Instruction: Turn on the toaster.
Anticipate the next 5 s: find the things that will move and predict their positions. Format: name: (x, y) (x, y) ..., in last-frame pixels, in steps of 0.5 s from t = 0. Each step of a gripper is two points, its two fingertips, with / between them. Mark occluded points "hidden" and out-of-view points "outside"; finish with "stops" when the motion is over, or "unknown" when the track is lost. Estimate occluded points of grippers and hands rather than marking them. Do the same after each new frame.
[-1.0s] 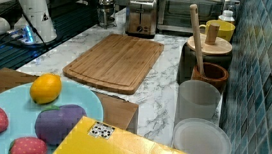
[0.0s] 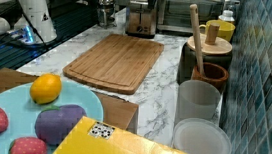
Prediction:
black toaster lever: (140, 11) (140, 11) (140, 11) (140, 11) (140, 11) (140, 13) (140, 16) (140, 18) (140, 19) (140, 21) (140, 22)
robot gripper: (150, 9)/(152, 8) (143, 9)/(145, 8) (140, 5)/(142, 4) (139, 7)/(141, 7) (138, 10)/(140, 9) (138, 12)/(140, 12) (139, 15)/(141, 14) (139, 17)/(141, 16) (140, 18)/(141, 18) stops

